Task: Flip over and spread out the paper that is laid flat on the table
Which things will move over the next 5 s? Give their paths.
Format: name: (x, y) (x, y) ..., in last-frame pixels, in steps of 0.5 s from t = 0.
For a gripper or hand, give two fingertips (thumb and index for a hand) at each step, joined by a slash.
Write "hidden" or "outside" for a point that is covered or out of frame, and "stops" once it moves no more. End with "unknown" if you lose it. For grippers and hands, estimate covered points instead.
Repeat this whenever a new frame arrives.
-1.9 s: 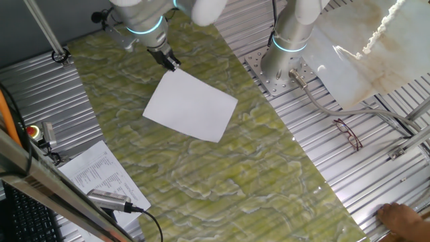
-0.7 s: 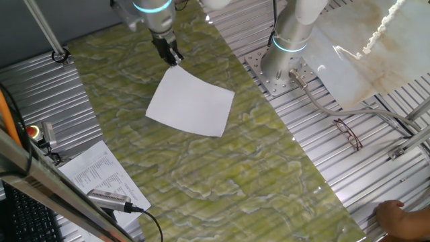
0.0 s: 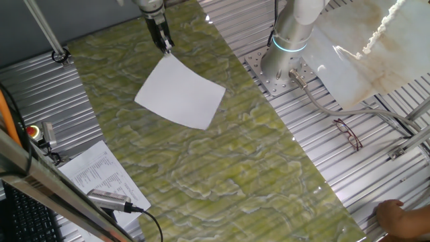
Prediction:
white paper sheet: (180, 93) (176, 85) (175, 72) (175, 68) (175, 67) (175, 68) (169, 58) (157, 47) (155, 50) (157, 57) (160, 62)
gripper: (167, 56)/(167, 56) (163, 48)/(163, 48) (160, 36)/(160, 36) (159, 31)/(159, 31) (160, 32)/(160, 32) (163, 34)/(163, 34) (157, 20)/(157, 20) (149, 6)/(149, 6) (151, 19)/(151, 19) (157, 35)/(157, 35) (161, 43)/(161, 43)

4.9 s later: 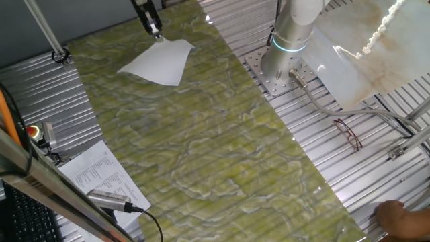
white paper sheet: (159, 61) (165, 65) (166, 67) (167, 70) (169, 74) (174, 82) (182, 86) (185, 87) (189, 90) (201, 99) (203, 101)
gripper: (160, 41)/(160, 41) (169, 53)/(169, 53) (177, 61)/(177, 61) (179, 63)/(179, 63) (179, 63)/(179, 63) (197, 78)/(197, 78) (205, 85)/(205, 85) (206, 86)/(206, 86) (211, 89)/(211, 89) (229, 103)/(229, 103) (230, 107)/(230, 107)

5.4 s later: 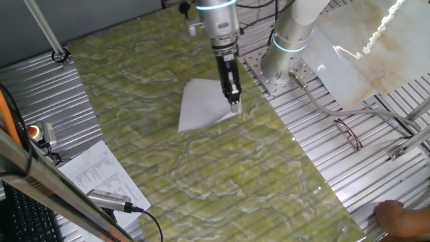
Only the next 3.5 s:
white paper sheet: (206, 103) (212, 111) (215, 113) (220, 116) stops
human hand: (403, 204)/(381, 204) (394, 201)/(373, 212) (369, 200)/(361, 188) (379, 221)/(372, 206) (378, 222)/(371, 204) (378, 222)/(369, 202) stops
gripper: (235, 110)/(235, 110) (239, 121)/(239, 121) (236, 124)/(236, 124) (238, 123)/(235, 119) (235, 122)/(227, 110) (215, 109)/(210, 102) (203, 94)/(203, 94) (200, 88)/(196, 84)

